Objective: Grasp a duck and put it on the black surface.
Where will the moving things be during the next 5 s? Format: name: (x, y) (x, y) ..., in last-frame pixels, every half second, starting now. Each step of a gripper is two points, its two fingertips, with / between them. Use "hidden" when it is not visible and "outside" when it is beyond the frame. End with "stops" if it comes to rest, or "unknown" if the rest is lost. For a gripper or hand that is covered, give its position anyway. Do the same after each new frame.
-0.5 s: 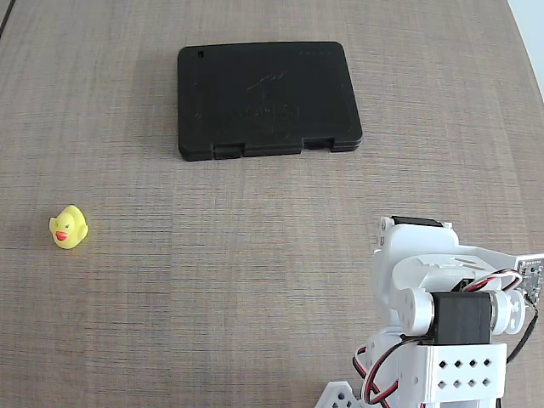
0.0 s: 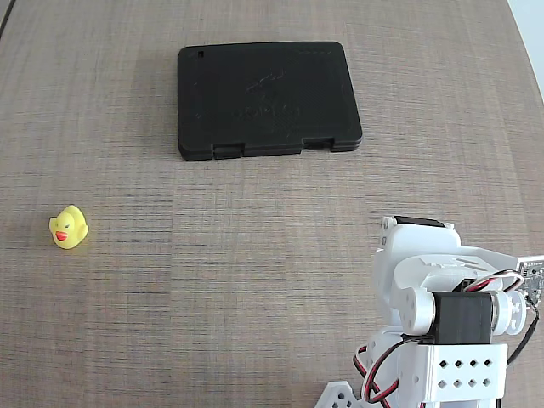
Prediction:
yellow rubber duck: (69, 227) (69, 227) (69, 227) (69, 227) (69, 227) (69, 227) hidden hidden hidden (70, 226) (95, 188)
gripper: (392, 248)/(392, 247) (399, 235)/(399, 235) (317, 106)/(317, 105) (134, 187)/(122, 173) (101, 236)/(67, 207) (99, 246)/(65, 218) (82, 252)/(47, 225) (83, 253)/(64, 239) (86, 244)/(59, 222) (85, 232)/(74, 224) (99, 220)/(89, 213)

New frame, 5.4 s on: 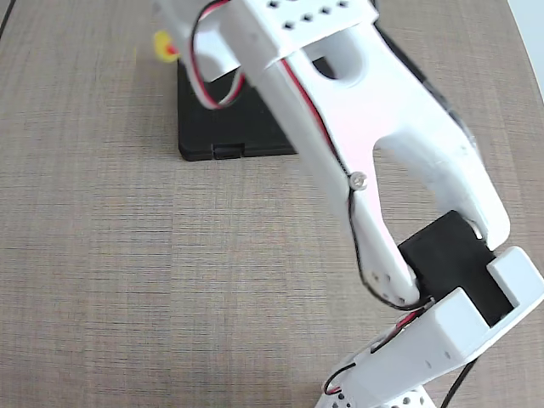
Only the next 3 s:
yellow rubber duck: (173, 44) (271, 64) (265, 76) (263, 73) (260, 69) stops
gripper: (189, 51)/(182, 38) (281, 78)/(277, 67) (277, 100)/(271, 83) (292, 58)/(284, 22) (408, 71)/(407, 18) (412, 240)/(421, 194) (409, 253)/(417, 209)

